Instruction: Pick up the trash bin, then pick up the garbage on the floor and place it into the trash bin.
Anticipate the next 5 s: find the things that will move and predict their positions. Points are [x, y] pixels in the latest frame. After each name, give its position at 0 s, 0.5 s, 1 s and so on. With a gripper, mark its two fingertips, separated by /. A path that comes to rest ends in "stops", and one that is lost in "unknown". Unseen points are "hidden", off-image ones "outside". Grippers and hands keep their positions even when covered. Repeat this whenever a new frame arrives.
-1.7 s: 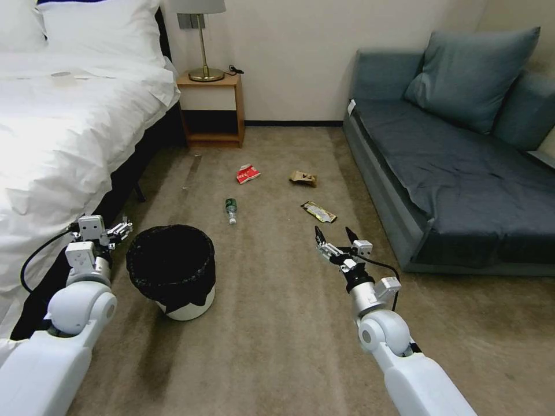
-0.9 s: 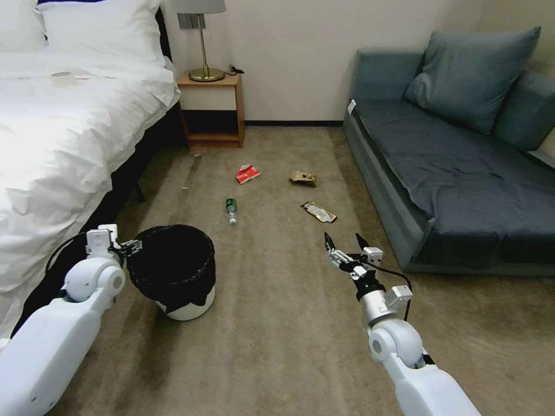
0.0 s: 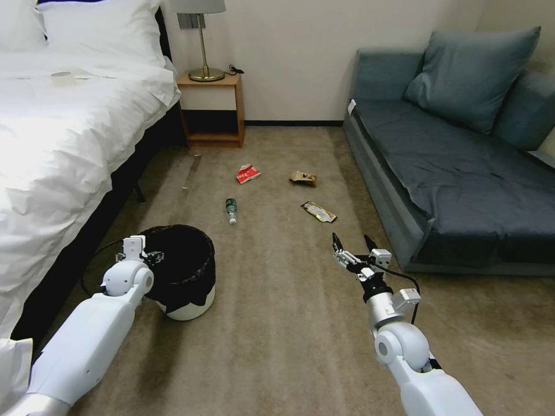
white trash bin with black liner: [173, 271] [175, 267] [178, 263] [180, 259] [165, 241] [158, 234] [154, 230] [152, 230] [150, 230] [148, 231] [144, 231]
robot's left gripper: [129, 256]/[160, 254] [128, 258]/[157, 257] [137, 257]/[150, 256] [143, 240]/[150, 240] [142, 216]/[144, 216] [134, 206]/[136, 206] [125, 203]/[127, 204] [122, 204]/[125, 205] [119, 205]/[122, 206] [118, 205]/[121, 206] [113, 206]/[116, 207]
robot's right gripper: [365, 237]/[335, 235] [369, 238]/[339, 236] [366, 236]/[335, 234] [369, 239]/[339, 236] [374, 241]/[344, 238] [377, 241]/[347, 238] [373, 239]/[343, 237] [370, 240]/[340, 239] [367, 243]/[337, 242] [364, 244]/[335, 243] [362, 246]/[333, 246]

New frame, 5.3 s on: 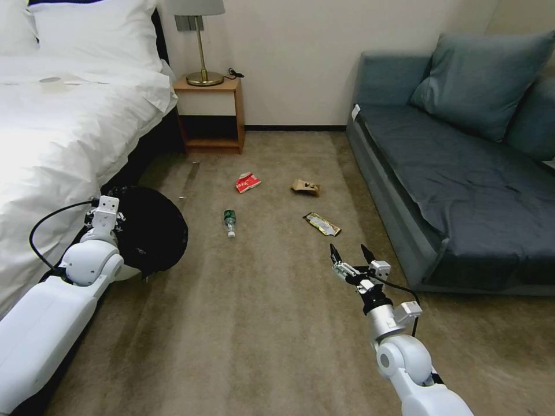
yellow and silver snack wrapper: [323, 224] [324, 231] [326, 237] [328, 247] [331, 257] [333, 268] [334, 280] [337, 297] [339, 309] [342, 314] [342, 314]
clear plastic bottle with green label: [230, 222] [229, 229] [228, 236] [227, 245] [226, 255] [224, 266] [222, 278] [219, 295] [217, 308] [216, 312] [216, 312]
robot's right gripper: [361, 247]/[332, 247] [359, 247]/[329, 247] [358, 248]/[328, 248] [356, 248]/[327, 248] [355, 248]/[326, 248] [355, 249]/[326, 249] [354, 249]/[326, 250] [354, 251]/[325, 251] [350, 252]/[321, 253] [351, 256]/[322, 257] [368, 274]/[337, 277]

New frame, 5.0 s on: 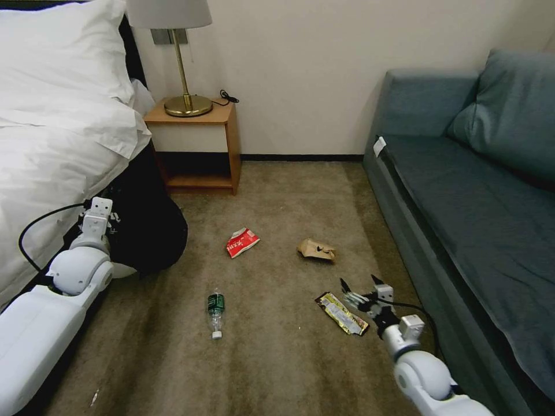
white trash bin with black liner: [139, 231] [139, 240] [126, 245] [122, 244] [121, 247] [121, 248] [120, 247] [120, 246] [120, 244] [124, 244] [126, 243]
yellow and silver snack wrapper: [342, 314] [342, 314] [342, 314] [342, 314] [341, 314] [340, 314] [339, 309] [339, 300] [339, 292] [319, 249] [258, 210]
robot's left gripper: [104, 205]/[107, 206] [106, 212]/[109, 213] [88, 222]/[91, 223] [85, 222]/[88, 222] [84, 224]/[87, 224] [83, 224]/[86, 224] [83, 223]/[86, 224] [84, 226]/[87, 226] [83, 221]/[86, 221] [89, 223]/[92, 223] [90, 221]/[93, 221]
robot's right gripper: [368, 274]/[337, 277] [363, 304]/[335, 312] [347, 302]/[322, 311] [337, 302]/[314, 311] [344, 300]/[320, 307] [346, 301]/[323, 308] [338, 305]/[328, 308] [332, 305]/[331, 305] [335, 284]/[335, 284] [309, 227]/[309, 227] [249, 199]/[249, 199]

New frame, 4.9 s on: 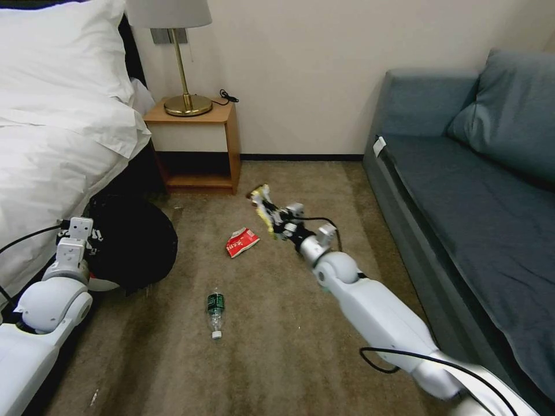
white trash bin with black liner: [125, 244] [133, 242] [141, 243] [149, 244] [158, 245] [168, 245] [175, 245] [172, 245] [161, 245] [150, 245] [151, 247]
yellow and silver snack wrapper: [267, 211] [221, 207] [206, 213] [190, 219] [177, 223] [174, 218] [182, 234] [192, 262] [177, 263] [162, 265] [164, 267]
robot's left gripper: [88, 221]/[91, 221] [98, 220]/[101, 220] [104, 222]/[106, 222] [112, 224]/[114, 224] [119, 225]/[122, 225] [132, 228]/[134, 228] [136, 225]/[139, 225] [134, 227]/[137, 227] [115, 226]/[118, 226] [111, 225]/[114, 225] [110, 225]/[113, 225]
robot's right gripper: [262, 202]/[262, 202] [210, 200]/[210, 200] [170, 205]/[170, 205] [179, 214]/[178, 214] [166, 217]/[166, 217] [163, 214]/[163, 214] [174, 203]/[163, 209] [185, 202]/[159, 216] [205, 188]/[173, 193] [255, 211]/[226, 213] [255, 260]/[227, 263]

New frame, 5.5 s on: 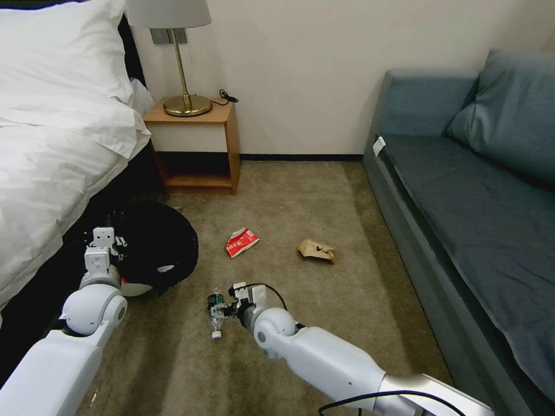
white trash bin with black liner: [153, 249] [153, 248] [154, 248] [161, 245] [170, 244] [169, 244] [172, 243] stops
yellow and silver snack wrapper: [166, 268] [165, 268] [166, 268] [174, 266] [181, 266] [180, 265] [184, 264] stops
clear plastic bottle with green label: [216, 312] [216, 312] [216, 312] [216, 312] [216, 312] [216, 312] [216, 312] [216, 312] [216, 310] [215, 307] [218, 295]
robot's left gripper: [112, 230]/[114, 230] [112, 229]/[115, 229] [114, 229]/[117, 229] [122, 227]/[125, 227] [131, 227]/[134, 227] [130, 227]/[133, 227] [136, 227]/[138, 227] [138, 225]/[141, 225] [140, 225]/[142, 225] [141, 225]/[143, 225] [136, 224]/[139, 224]
robot's right gripper: [238, 299]/[210, 306] [225, 312]/[196, 321] [218, 320]/[189, 330] [223, 320]/[196, 331] [239, 318]/[214, 330] [236, 320]/[211, 333] [232, 325]/[207, 339] [227, 326]/[206, 339] [222, 331]/[214, 336] [221, 330]/[214, 334] [223, 320]/[215, 324]

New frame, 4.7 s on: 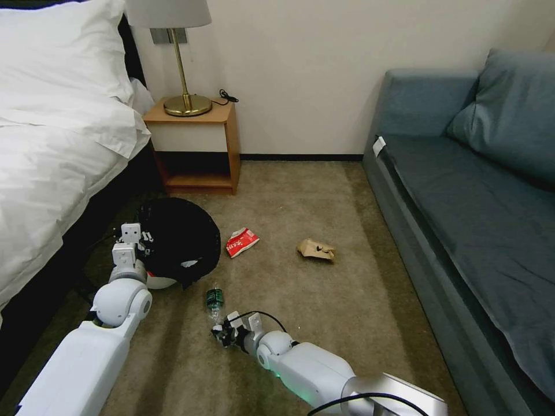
yellow and silver snack wrapper: [189, 263] [184, 261] [183, 259] [185, 258] [187, 257] [189, 255] [191, 254] [193, 253] [194, 256] [192, 255] [188, 253]
clear plastic bottle with green label: [215, 306] [219, 288] [233, 266] [247, 235] [261, 204] [264, 180] [220, 188] [183, 196] [174, 205] hidden hidden
robot's left gripper: [140, 226]/[142, 226] [135, 223]/[137, 223] [134, 221]/[137, 221] [133, 219]/[135, 219] [135, 220]/[137, 220] [140, 216]/[143, 216] [141, 214]/[143, 214] [144, 214]/[146, 214] [144, 218]/[147, 218] [144, 218]/[146, 218] [137, 216]/[140, 216]
robot's right gripper: [221, 326]/[214, 331] [224, 311]/[217, 315] [238, 286]/[231, 289] [256, 266]/[249, 269] [273, 229]/[266, 231] [265, 198]/[258, 199] [216, 198]/[208, 200] [186, 228]/[178, 231] [181, 232]/[172, 236] [188, 230]/[166, 240] [222, 213]/[193, 219]

